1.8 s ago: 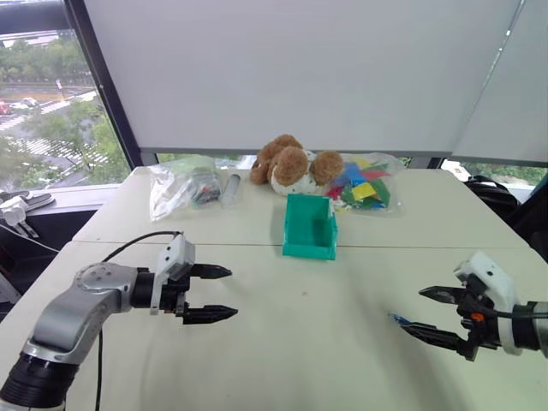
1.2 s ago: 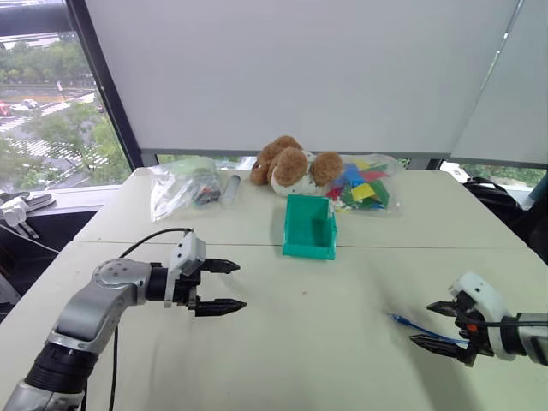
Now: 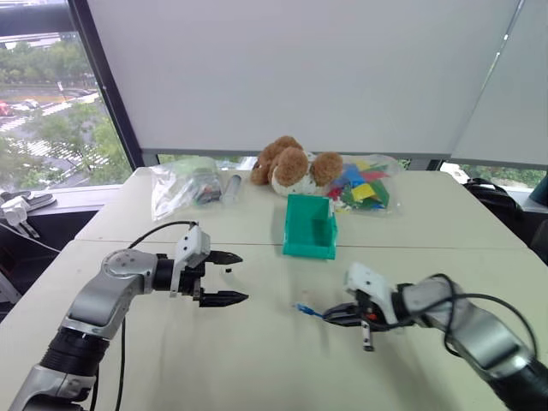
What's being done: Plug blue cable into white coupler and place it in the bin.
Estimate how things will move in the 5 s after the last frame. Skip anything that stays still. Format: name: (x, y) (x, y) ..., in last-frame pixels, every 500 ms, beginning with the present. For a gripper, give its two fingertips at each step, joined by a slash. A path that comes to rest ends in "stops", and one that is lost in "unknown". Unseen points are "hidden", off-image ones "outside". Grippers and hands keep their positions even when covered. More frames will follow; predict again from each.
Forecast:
blue cable: (348, 319) (335, 315) (330, 314) (330, 314) (330, 286) (334, 251) (341, 238) (342, 234) (348, 219) (319, 192) (290, 200)
left gripper: (243, 260)/(249, 296) (259, 276)/(262, 313) (275, 286)/(276, 318) (283, 298)/(283, 315) (288, 290)/(288, 296) (292, 264)/(292, 270) (296, 254)/(296, 260) (300, 253)/(300, 259) (291, 245)/(300, 270) (236, 227)/(243, 258) (225, 253)/(230, 276)
right gripper: (323, 314)/(322, 319) (311, 298)/(312, 330) (314, 289)/(313, 329) (326, 285)/(320, 327) (334, 281)/(322, 318) (328, 268)/(314, 290) (301, 244)/(299, 248) (301, 247)/(298, 252) (304, 240)/(301, 245) (302, 249)/(301, 255) (290, 256)/(288, 262)

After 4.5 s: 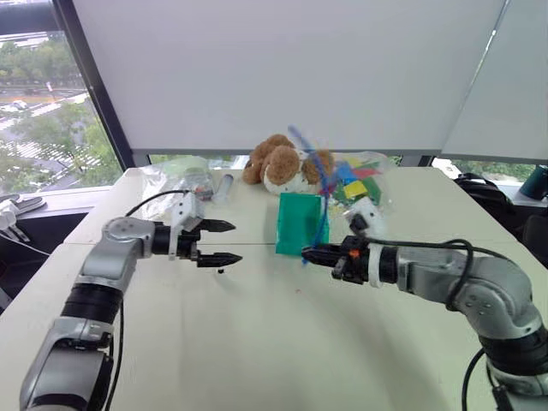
blue cable: (319, 192) (290, 200) (288, 203) (287, 205) (277, 246) (277, 255) (277, 264) (265, 282) (269, 280) (279, 228) (283, 189)
white coupler: (226, 276) (226, 276) (224, 277) (271, 285) (297, 309) (297, 309) (297, 309) (297, 311) (297, 312) (302, 266) (305, 232)
left gripper: (236, 227)/(243, 258) (225, 253)/(230, 276) (230, 273)/(234, 287) (278, 285)/(280, 295) (304, 310)/(305, 322) (304, 310)/(305, 322) (304, 310)/(305, 322) (304, 311)/(305, 323) (304, 312)/(305, 324) (261, 268)/(262, 301) (248, 248)/(259, 277)
right gripper: (302, 249)/(301, 255) (290, 256)/(288, 262) (289, 257)/(287, 263) (289, 259)/(288, 266) (293, 284)/(292, 291) (292, 289)/(291, 295) (292, 292)/(291, 299) (289, 296)/(291, 303) (290, 297)/(292, 304) (300, 253)/(300, 259) (301, 219)/(305, 228)

